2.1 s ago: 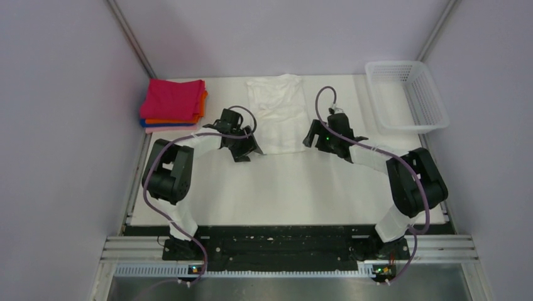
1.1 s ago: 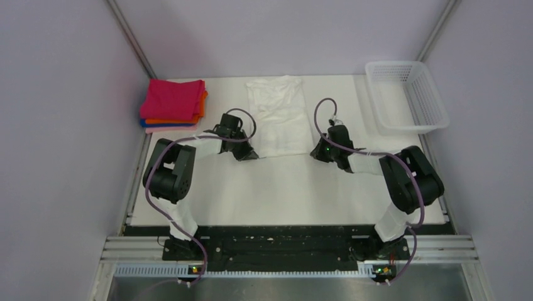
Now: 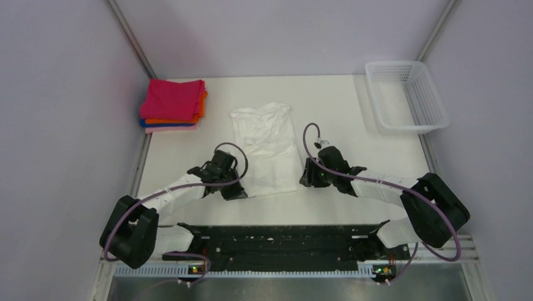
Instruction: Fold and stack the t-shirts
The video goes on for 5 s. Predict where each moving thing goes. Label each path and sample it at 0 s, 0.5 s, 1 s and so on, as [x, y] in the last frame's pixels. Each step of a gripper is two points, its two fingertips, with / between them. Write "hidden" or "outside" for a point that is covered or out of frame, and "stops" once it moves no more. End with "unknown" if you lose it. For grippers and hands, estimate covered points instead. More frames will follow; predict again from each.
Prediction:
white t-shirt with blue and brown print: [267, 150] [268, 155] [269, 149] [268, 138] [268, 132] [268, 129] [269, 127] [270, 128] [275, 150] [280, 168] [281, 168]
robot's left gripper: [246, 196]/[246, 196] [243, 200]/[243, 200] [242, 182]/[242, 182] [237, 132]/[237, 132] [238, 113]/[238, 113] [241, 111]/[249, 106] [239, 106]/[256, 96] [249, 111]/[263, 100] [247, 135]/[262, 123] [244, 140]/[263, 131] [259, 176]/[277, 169]
robot's right gripper: [301, 181]/[310, 181] [302, 192]/[302, 192] [297, 174]/[297, 174] [297, 127]/[298, 127] [296, 114]/[296, 114] [292, 112]/[302, 115] [288, 104]/[305, 108] [275, 106]/[290, 112] [277, 127]/[294, 132] [282, 139]/[301, 141] [290, 177]/[308, 180]

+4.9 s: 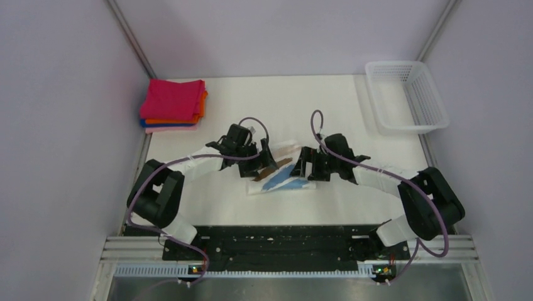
white t-shirt with blue and brown print: [281, 168] [281, 168] [281, 168] [275, 161] [249, 135] [207, 100] [180, 83] [168, 83] [169, 87] stops
robot's left gripper: [259, 174]/[278, 167] [254, 172]/[273, 165] [243, 171]/[263, 165] [265, 159]/[265, 159] [234, 119]/[235, 119] [193, 87]/[193, 87] [175, 66]/[175, 66] [152, 70]/[153, 70] [154, 70]/[157, 70] [142, 69]/[165, 68] [169, 86]/[189, 77]
robot's right gripper: [290, 174]/[307, 177] [294, 170]/[312, 173] [312, 149]/[334, 153] [322, 151]/[345, 156] [327, 151]/[351, 155] [329, 152]/[353, 156] [329, 156]/[353, 160] [330, 158]/[354, 162] [330, 154]/[355, 158] [330, 147]/[354, 151] [332, 144]/[356, 150]

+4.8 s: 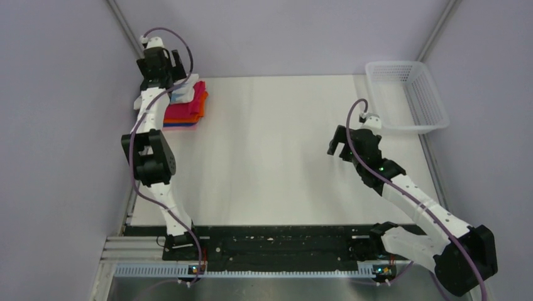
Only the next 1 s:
robot's left gripper: [156, 78]/[178, 71] [189, 105]/[205, 93] [211, 104]/[231, 94]

